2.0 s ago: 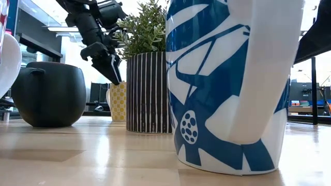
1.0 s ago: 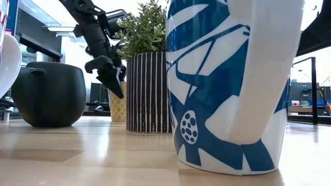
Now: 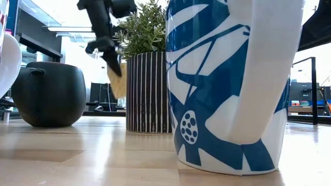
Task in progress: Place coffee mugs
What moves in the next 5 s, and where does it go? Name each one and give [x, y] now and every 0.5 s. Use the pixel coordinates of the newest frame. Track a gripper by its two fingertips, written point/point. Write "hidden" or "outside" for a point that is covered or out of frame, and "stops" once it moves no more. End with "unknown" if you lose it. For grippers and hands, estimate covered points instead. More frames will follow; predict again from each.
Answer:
robot's left gripper: [121, 75]/[121, 75] [160, 28]/[160, 28] [182, 50]/[181, 50] [182, 53]/[182, 53] [186, 72]/[186, 72] [185, 79]/[185, 79] [184, 84]/[184, 84] [186, 84]/[186, 84] [186, 70]/[186, 70] [164, 29]/[163, 27] [126, 48]/[124, 44]
robot's right gripper: [284, 60]/[284, 62] [280, 58]/[280, 59] [288, 68]/[288, 69] [292, 86]/[292, 86] [293, 87]/[293, 87] [293, 87]/[294, 87] [295, 89]/[296, 89] [298, 91]/[298, 92] [298, 91]/[298, 91] [286, 82]/[287, 83] [255, 80]/[258, 80]

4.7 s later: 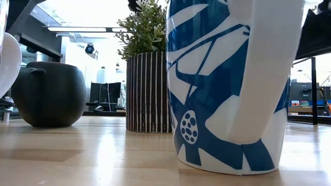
robot's left gripper: [148, 30]/[147, 27] [96, 57]/[93, 52] [87, 55]/[84, 51] [96, 53]/[94, 50] [97, 50]/[93, 46] stops
robot's right gripper: [270, 71]/[272, 72] [248, 82]/[252, 81] [250, 79]/[251, 78] [301, 37]/[297, 44] [278, 33]/[276, 39] outside/[327, 30] outside outside outside outside outside

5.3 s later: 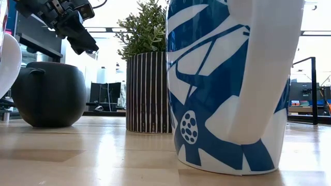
solid blue mug: hidden hidden hidden hidden [305, 70] [282, 61] hidden [275, 85] [276, 87] [276, 87] hidden
robot's right gripper: outside outside outside outside [275, 64]/[275, 64] [281, 63]/[281, 63] [274, 71]/[274, 71] [275, 85]/[275, 85] [276, 84]/[276, 84] [273, 85]/[273, 85] [274, 86]/[274, 86]

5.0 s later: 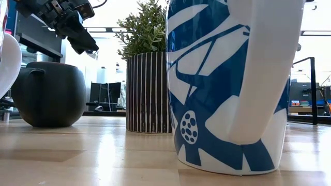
robot's right gripper: [274, 86]/[274, 86] [274, 85]/[275, 84] [276, 84]/[278, 82] [275, 80]/[278, 78] [259, 63]/[262, 64] [245, 54]/[245, 58] [236, 60]/[234, 66] [218, 26]/[214, 35] [212, 33]/[209, 43] [213, 70]/[209, 75] [211, 83]/[208, 87]

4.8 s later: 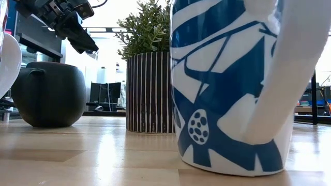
blue and white patterned mug: [243, 79] [230, 72] [220, 63] [214, 49] [208, 35] [210, 42] [213, 48] [215, 55] [218, 61] [220, 68] [220, 79]
robot's left gripper: [97, 50]/[93, 45] [97, 50]/[93, 45] [97, 50]/[93, 45] [97, 50]/[93, 46] [97, 56]/[94, 53] [98, 58]/[94, 55] [98, 58]/[94, 54] [101, 56]/[97, 52] [102, 54]/[99, 51] stops
robot's right gripper: [212, 83]/[208, 87] [202, 87]/[202, 87] [232, 38]/[232, 38] [227, 11]/[227, 11] [210, 30]/[210, 30] [216, 41]/[216, 41] [216, 48]/[216, 48] [213, 55]/[213, 55] [212, 59]/[212, 59] [222, 69]/[222, 69] [221, 79]/[221, 79]

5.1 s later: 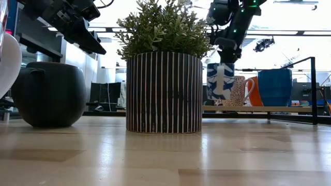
blue and white patterned mug: [220, 82] [215, 84] [211, 89] [210, 89] [211, 89] [212, 89] [211, 89] [210, 89] stops
robot's right gripper: [219, 80]/[219, 80] [215, 82]/[215, 82] [212, 89]/[212, 89] [209, 85]/[210, 86] [212, 87]/[212, 87] [214, 88]/[214, 88] [213, 87]/[213, 87] [211, 88]/[211, 88] [209, 89]/[210, 89] [211, 86]/[212, 86] [209, 69]/[210, 70]

